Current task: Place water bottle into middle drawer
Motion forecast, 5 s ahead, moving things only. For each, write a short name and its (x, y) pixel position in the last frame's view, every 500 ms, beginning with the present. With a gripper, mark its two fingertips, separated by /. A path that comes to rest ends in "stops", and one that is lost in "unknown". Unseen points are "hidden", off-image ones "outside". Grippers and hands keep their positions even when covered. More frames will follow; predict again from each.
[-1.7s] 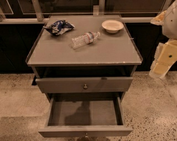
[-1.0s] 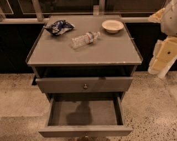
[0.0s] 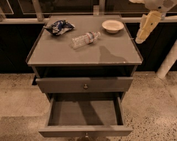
robot gripper: (139, 42)/(130, 0) (131, 39)/(123, 0) (123, 36)/(117, 0) (113, 31)/(108, 0) (111, 32)/(107, 0) (109, 34)/(106, 1) (106, 36)/(103, 5) (101, 39)/(98, 10) (97, 40)/(94, 14) (95, 42)/(92, 16) (94, 43)/(91, 19)

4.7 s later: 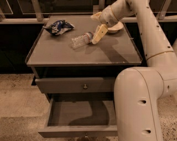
clear plastic water bottle: (85, 40) (85, 40) (85, 40) (85, 40) (85, 40) (85, 40) (84, 40) (84, 39) (87, 37) (92, 35) (99, 25)
robot gripper: (94, 42)/(91, 17) (94, 44)/(91, 19) (93, 45)/(91, 21) (91, 47)/(88, 24) (89, 48)/(87, 26) (87, 45)/(85, 30) (86, 43)/(84, 32) (85, 42)/(84, 32) (88, 40)/(87, 31) (92, 37)/(93, 29) (100, 27)/(102, 18)

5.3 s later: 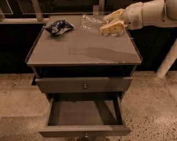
clear plastic water bottle: (101, 26) (98, 34) (96, 39) (95, 45) (97, 53) (96, 61) (92, 72) (89, 85) (87, 93) (84, 98) (83, 103)
robot gripper: (101, 30)/(104, 19) (99, 37)/(102, 27) (97, 42)/(101, 32) (96, 50)/(101, 39) (97, 58)/(103, 48) (96, 65)/(102, 56) (92, 75)/(97, 66) (88, 88)/(93, 80) (86, 95)/(91, 87) (84, 100)/(88, 94) (83, 105)/(87, 99)

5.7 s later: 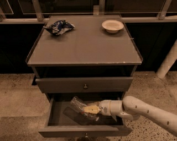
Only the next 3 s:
clear plastic water bottle: (84, 108) (85, 109) (86, 110) (90, 109) (93, 109) (93, 108) (94, 108)
robot gripper: (83, 109)/(87, 105) (85, 110)/(88, 105) (86, 110)/(90, 106) (90, 108)/(93, 106) (92, 107)/(95, 106) (93, 107)/(95, 106) (93, 107)/(95, 107)

